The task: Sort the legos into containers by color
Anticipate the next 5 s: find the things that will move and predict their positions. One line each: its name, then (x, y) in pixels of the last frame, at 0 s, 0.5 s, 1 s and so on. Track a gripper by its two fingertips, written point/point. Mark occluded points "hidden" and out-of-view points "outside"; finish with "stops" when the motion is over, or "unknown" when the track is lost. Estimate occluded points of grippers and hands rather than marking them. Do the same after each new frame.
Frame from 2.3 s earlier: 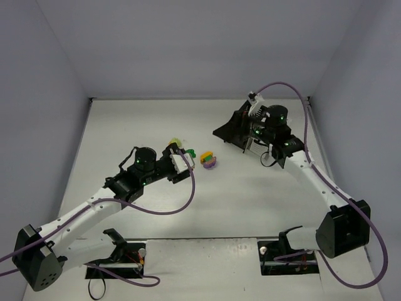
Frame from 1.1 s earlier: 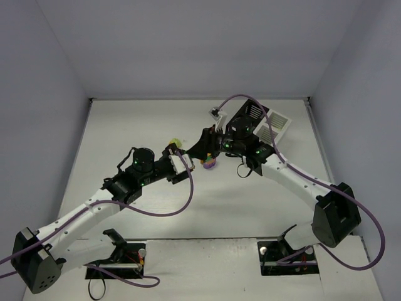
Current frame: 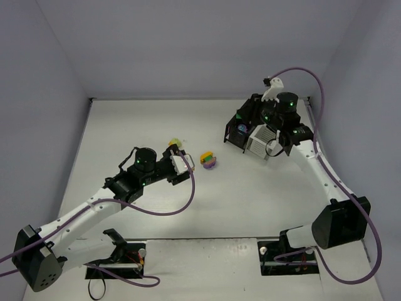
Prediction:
green lego brick: (239, 115) hidden (252, 116) hidden hidden hidden hidden hidden hidden hidden hidden
long yellow lego plate: (190, 162) (190, 162) (190, 162) (189, 160) (189, 160) (189, 160) (195, 156) (209, 144) hidden hidden hidden
robot's left gripper: (187, 156)/(192, 169) (187, 156)/(192, 169) (187, 156)/(192, 169) (186, 154)/(192, 167) (186, 154)/(192, 167) (187, 154)/(192, 167) (187, 154)/(192, 167) (178, 144)/(192, 160) (165, 138)/(184, 145) (163, 139)/(182, 145) (165, 141)/(184, 148)
robot's right gripper: (238, 111)/(242, 111) (251, 104)/(256, 105) (246, 105)/(258, 106) (215, 123)/(226, 120) (187, 156)/(195, 151) (180, 161)/(187, 156) (183, 159)/(186, 157) (224, 131)/(229, 130) (269, 122)/(275, 123) (266, 127)/(271, 127) (260, 126)/(270, 127)

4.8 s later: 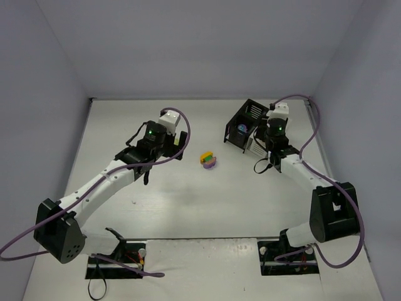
lime lego brick: (176, 142) (176, 142) (176, 142) (176, 143) (177, 144) (177, 144) (177, 144) (177, 143) (178, 139) (195, 140) (194, 149)
orange lego brick: hidden hidden (172, 145) (175, 146) (175, 146) (175, 146) (175, 146) (174, 145) (175, 141) (189, 141) (188, 150)
robot's left gripper: (164, 140)/(183, 146) (164, 141)/(182, 148) (168, 145)/(181, 154) (164, 144)/(174, 152) (168, 145)/(175, 151) (169, 144)/(175, 150) (169, 142)/(175, 148) (172, 144)/(174, 146) (172, 142)/(174, 144) (188, 141)/(190, 145) (186, 155)/(188, 159)
robot's right gripper: (261, 127)/(270, 128) (255, 129)/(264, 130) (248, 138)/(256, 138) (246, 139)/(255, 138) (246, 139)/(255, 139) (245, 140)/(254, 140) (244, 141)/(253, 140) (243, 142)/(251, 142) (236, 144)/(245, 142) (211, 151)/(220, 144) (201, 157)/(206, 145)

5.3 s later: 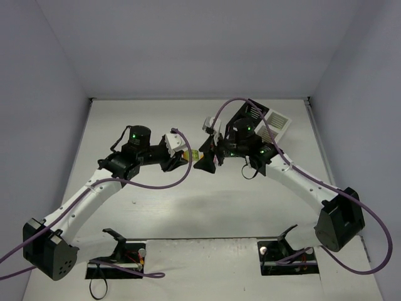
lime lego brick: (194, 155) (194, 156) (194, 156) (193, 156) (191, 157) (190, 157) (190, 158) (196, 153) (227, 133) (262, 112) hidden
robot's left gripper: (186, 155)/(188, 160) (186, 156)/(188, 161) (187, 157)/(188, 162) (186, 155)/(190, 166) (185, 153)/(190, 169) (185, 151)/(191, 167) (188, 159)/(190, 164) (189, 157)/(191, 163) (185, 156)/(187, 161) (182, 152)/(185, 157) (181, 150)/(184, 155)
robot's right gripper: (193, 166)/(197, 153) (191, 162)/(195, 148) (191, 161)/(193, 151) (190, 161)/(192, 154) (189, 163)/(190, 156) (188, 165)/(189, 159) (188, 164)/(189, 158) (195, 160)/(196, 153) (217, 136)/(221, 132) (267, 116)/(272, 116) (269, 120)/(277, 121)

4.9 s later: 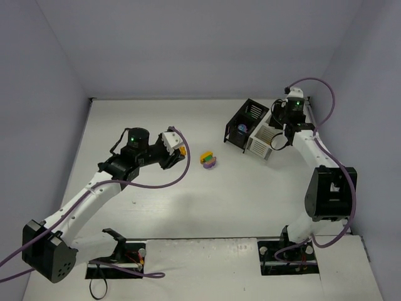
robot's left gripper: (182, 150)/(184, 155) (182, 149)/(185, 154) (182, 151)/(184, 156) (179, 152)/(181, 157) (179, 151)/(181, 156) (178, 147)/(185, 163) (175, 139)/(188, 155) (174, 140)/(188, 154) (176, 140)/(190, 153) (185, 146)/(197, 158) (201, 146)/(207, 157)
robot's right gripper: (271, 119)/(276, 120) (267, 114)/(277, 116) (218, 124)/(231, 123) (178, 153)/(191, 148) (173, 158)/(183, 154) (176, 153)/(180, 152) (244, 130)/(250, 131) (265, 137)/(270, 138) (261, 129)/(273, 132) (257, 134)/(269, 136) (253, 142)/(264, 143)

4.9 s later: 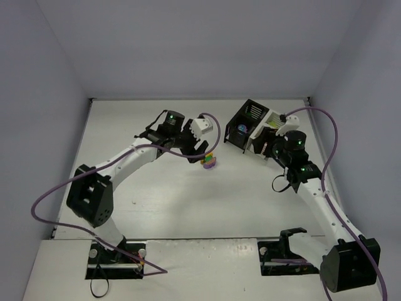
purple rounded lego piece: (210, 163) (210, 163) (210, 163) (209, 164) (206, 165) (201, 160) (196, 149) (196, 151) (195, 151) (198, 152) (221, 132)
green lego brick: (208, 159) hidden (208, 159) (206, 161) (202, 163) (196, 160) (191, 148) (191, 150) (190, 150) (188, 146) (186, 147)
yellow-orange lego brick: (206, 156) hidden (205, 157) (203, 158) (198, 162) (192, 159) (187, 148) (186, 150) (186, 150) (183, 148) (182, 148)
robot's left gripper: (198, 144)/(205, 157) (206, 152)/(215, 157) (205, 147)/(215, 150) (206, 154)/(212, 156) (201, 159)/(204, 159) (196, 150)/(199, 150) (189, 139)/(192, 139) (188, 142)/(191, 142) (187, 141)/(190, 141) (183, 139)/(185, 139) (182, 139)/(184, 139)
robot's right gripper: (253, 141)/(265, 142) (251, 144)/(262, 144) (250, 144)/(261, 144) (250, 145)/(261, 145) (240, 149)/(250, 148) (208, 158)/(216, 156) (195, 154)/(203, 151) (193, 152)/(197, 151) (194, 151)/(197, 151) (197, 152)/(200, 151) (215, 134)/(220, 133)

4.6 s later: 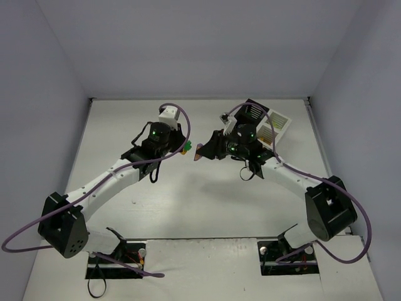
purple rounded lego piece: (199, 152) (225, 128) (241, 117) hidden hidden hidden hidden hidden hidden hidden (242, 128)
green lego brick: (187, 145) (186, 147) (185, 148) (186, 146) (187, 145) (188, 144) (189, 144) (191, 142) (207, 133) (224, 124) (248, 103)
robot's right gripper: (197, 153)/(200, 152) (221, 128)/(226, 126) (239, 116)/(245, 115) (237, 120)/(247, 118) (223, 120)/(234, 117) (190, 146)/(198, 140) (186, 149)/(194, 143) (188, 147)/(191, 144) (192, 146)/(195, 144) (203, 143)/(206, 141) (248, 103)/(253, 103)

